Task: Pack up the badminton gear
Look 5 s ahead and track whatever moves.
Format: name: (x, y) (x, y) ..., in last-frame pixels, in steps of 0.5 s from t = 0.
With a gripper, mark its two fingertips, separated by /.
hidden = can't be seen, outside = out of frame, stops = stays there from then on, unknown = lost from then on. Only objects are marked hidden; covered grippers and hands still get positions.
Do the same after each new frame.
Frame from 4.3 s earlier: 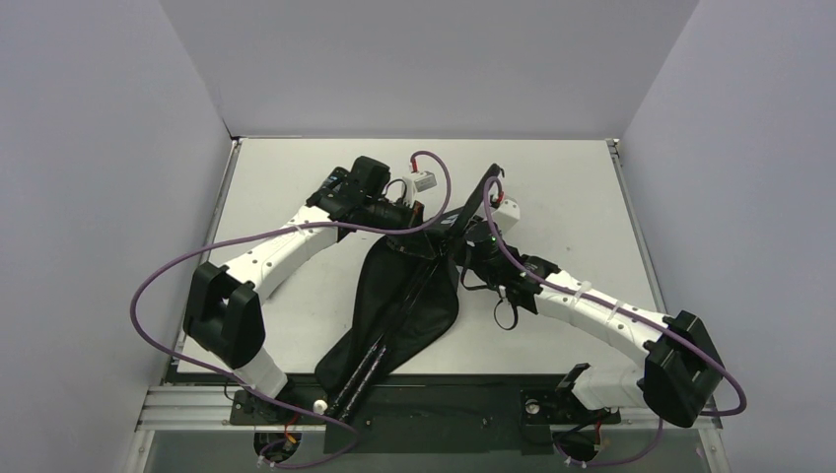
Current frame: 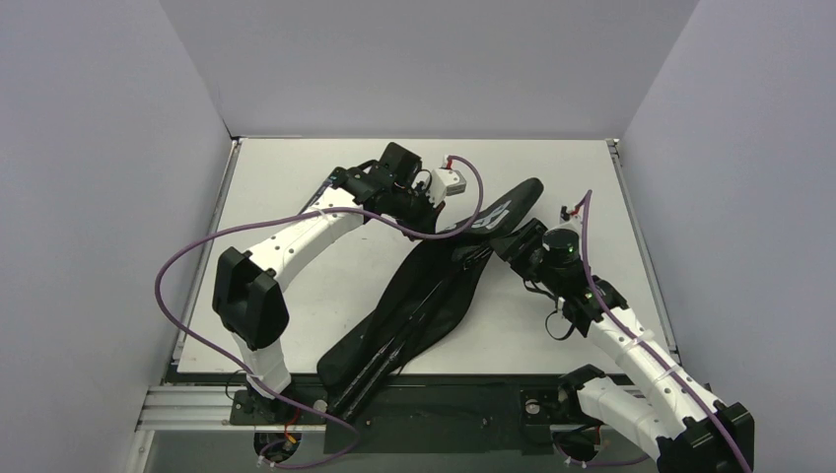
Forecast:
left gripper: (421, 240)/(431, 235) (420, 244)/(431, 238) (420, 247)/(431, 241) (420, 250)/(431, 244) (420, 253)/(431, 247) (420, 256)/(431, 250) (420, 259)/(431, 253) (420, 263)/(431, 256) (420, 266)/(431, 259) stops
right gripper: (491, 247)/(496, 240) (492, 251)/(497, 244) (492, 254)/(498, 248) (492, 258)/(498, 252) (493, 262)/(499, 256) (493, 266)/(499, 260) (493, 270)/(500, 265) (494, 273)/(501, 269) (494, 277)/(501, 273) (494, 281)/(502, 277) (495, 285)/(502, 281)

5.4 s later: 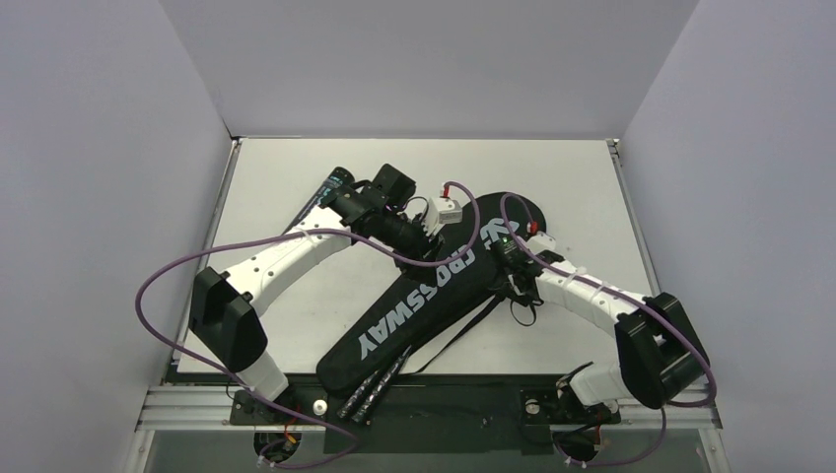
black Crossway racket bag: (439, 287) (439, 287) (439, 287) (441, 287) (443, 286) (446, 285) (448, 285) (451, 284) (453, 283) stops
black-handled badminton racket: (436, 306) (436, 306) (436, 306) (438, 304) (439, 302) (441, 301) (443, 299) (444, 297) (446, 295) stops
black-handled badminton racket: (443, 310) (443, 310) (443, 310) (444, 308) (446, 306) (447, 304) (449, 301) (450, 299) (452, 297) stops
left gripper: (419, 274)/(431, 267) (434, 286)/(446, 278) (450, 297)/(461, 290) (452, 298)/(464, 290) (453, 296)/(465, 288) (454, 294)/(465, 286) (454, 292)/(466, 284) (455, 290)/(467, 282) stops
right gripper: (495, 287)/(503, 284) (496, 292)/(503, 288) (496, 297)/(504, 292) (501, 296)/(508, 290) (506, 293)/(513, 288) (511, 291)/(517, 285) (516, 289)/(522, 283) (521, 286)/(526, 280) (526, 284)/(531, 278) (531, 281)/(535, 275) (536, 279)/(540, 272)

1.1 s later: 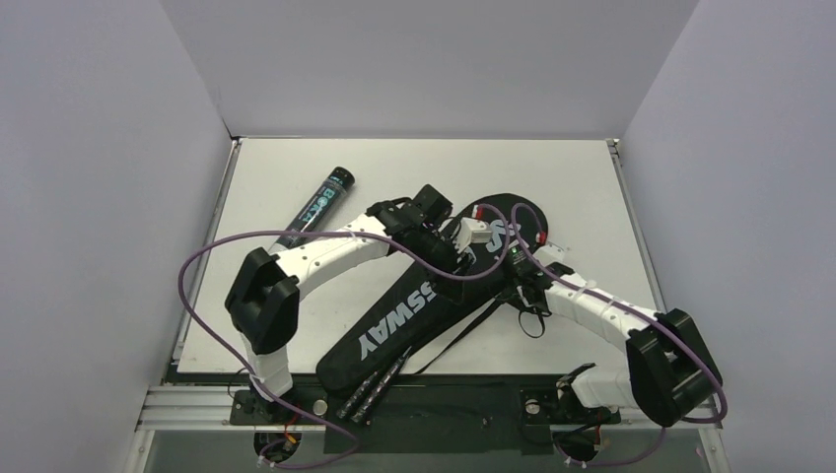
black Crossway racket bag: (439, 287) (441, 287) (444, 286) (446, 285) (449, 284) (451, 284) (453, 283) stops
black-handled badminton racket: (436, 306) (438, 304) (440, 302) (441, 300) (443, 298) (445, 297) (446, 295) stops
black-handled badminton racket: (443, 310) (444, 308) (446, 305) (447, 303) (449, 301) (450, 299) (452, 297) stops
left gripper: (452, 299)/(464, 291) (453, 297)/(464, 289) (453, 295)/(465, 287) (454, 293)/(466, 285) (454, 291)/(466, 283) (455, 289)/(467, 281) (456, 287)/(467, 280) (456, 285)/(468, 278) stops
right gripper: (496, 298)/(504, 293) (501, 295)/(509, 290) (506, 293)/(513, 288) (511, 291)/(518, 285) (516, 288)/(522, 282) (521, 286)/(527, 280) (526, 283)/(532, 277) (532, 281)/(536, 275) (537, 278)/(541, 272) (537, 275)/(541, 269) (531, 271)/(535, 264)

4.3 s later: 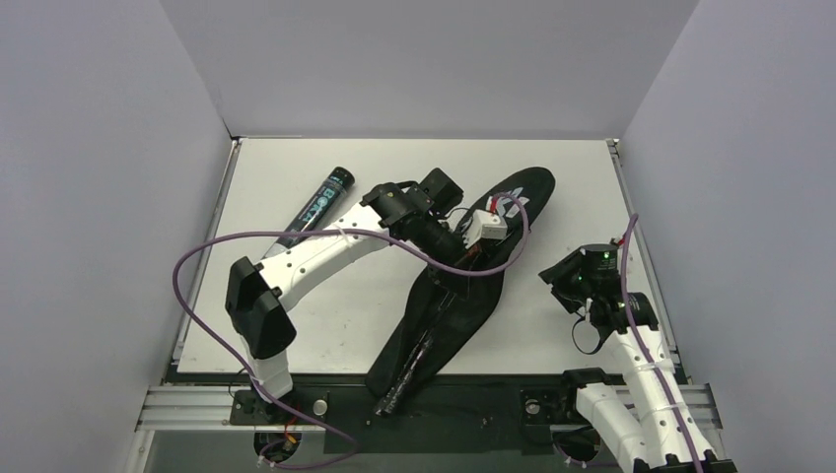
black Crossway racket bag: (460, 281) (458, 282) (457, 283) (455, 283) (454, 284) (452, 285) (451, 286) (450, 287) stops
black-handled badminton racket: (456, 291) (454, 291) (452, 291) (451, 291) (449, 291) (447, 291) (446, 291) (444, 291) stops
left gripper: (457, 282)/(469, 274) (455, 280)/(467, 272) (454, 278)/(465, 270) (452, 276)/(463, 268) (450, 273)/(461, 266) (448, 271)/(459, 263) (446, 269)/(457, 261) (444, 267)/(454, 259) (443, 265)/(452, 257) stops
right gripper: (539, 277)/(543, 270) (533, 273)/(537, 266) (527, 268)/(531, 262) (521, 264)/(525, 257) (514, 260)/(519, 253) (508, 256)/(512, 249) (502, 251)/(506, 244) (495, 247)/(500, 240) (489, 243)/(494, 235) (483, 239)/(488, 231) (476, 234)/(481, 227)

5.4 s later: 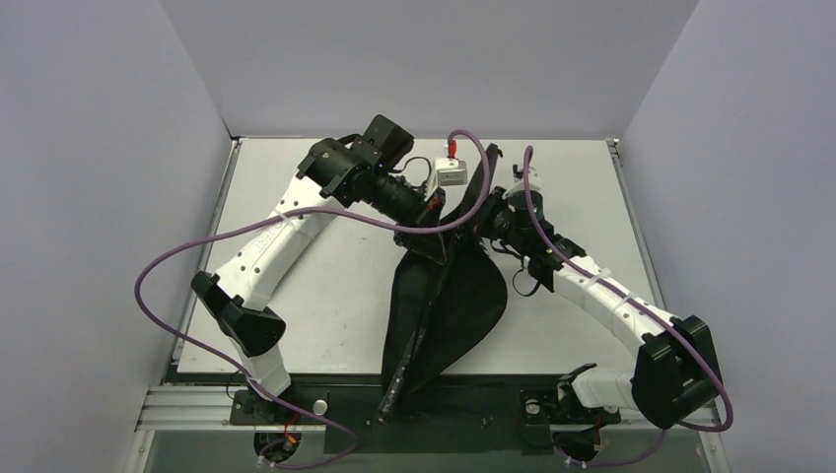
black Crossway racket bag: (444, 290) (445, 297) (446, 304) (447, 310) (448, 317) (450, 324) (451, 330) (452, 337) (441, 335) (433, 333) (432, 333)
black-handled badminton racket: (435, 287) (438, 295) (441, 302) (444, 309) (447, 316) (450, 323) (452, 330) (455, 337) (448, 337) (441, 336) (440, 336)
black-handled badminton racket: (438, 290) (441, 297) (444, 304) (448, 310) (451, 317) (455, 324) (458, 330) (462, 337) (454, 337) (447, 336) (445, 336)
left gripper: (438, 259)/(447, 251) (439, 257)/(448, 249) (440, 254)/(449, 247) (441, 252)/(451, 245) (443, 250)/(452, 244) (444, 248)/(453, 242) (445, 246)/(454, 240) (447, 243)/(456, 238) (448, 242)/(457, 236) (449, 239)/(458, 233) (448, 231)/(457, 227)
right gripper: (472, 231)/(477, 223) (468, 235)/(473, 227) (464, 239)/(469, 231) (460, 242)/(465, 235) (456, 246)/(461, 239) (452, 249)/(458, 243) (449, 253)/(454, 246) (445, 257)/(450, 250) (444, 256)/(449, 249) (441, 261)/(447, 255) (435, 277)/(440, 270)

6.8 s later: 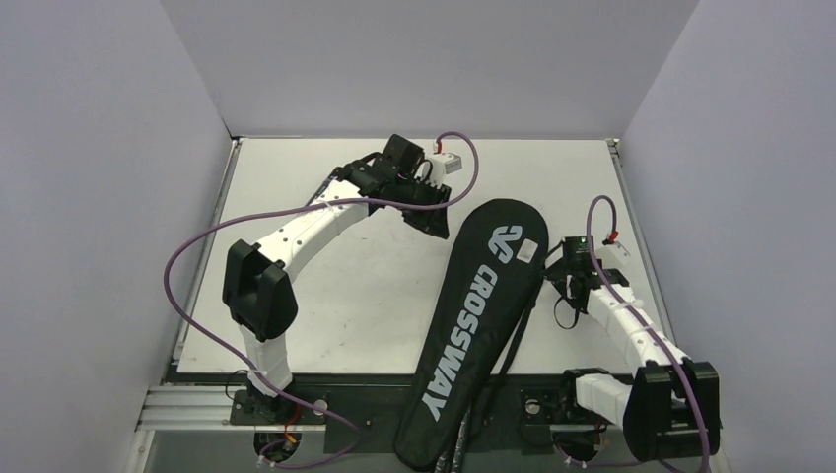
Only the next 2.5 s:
black Crossway racket bag: (474, 324) (471, 323) (466, 322) (456, 322) (446, 318) (439, 315)
black-handled badminton racket: (479, 338) (476, 338) (472, 336) (466, 334) (452, 327) (441, 321)
black-handled badminton racket: (487, 341) (484, 340) (479, 339) (471, 335) (458, 328) (448, 323)
left gripper: (438, 235)/(448, 238) (438, 236)/(448, 238) (442, 236)/(452, 237) (455, 236)/(466, 232) (458, 218)/(469, 213) (458, 201)/(468, 196)
right gripper: (543, 276)/(547, 267) (540, 265)/(543, 256) (532, 255)/(535, 246) (518, 249)/(521, 240) (486, 239)/(490, 230) (462, 231)/(466, 222)

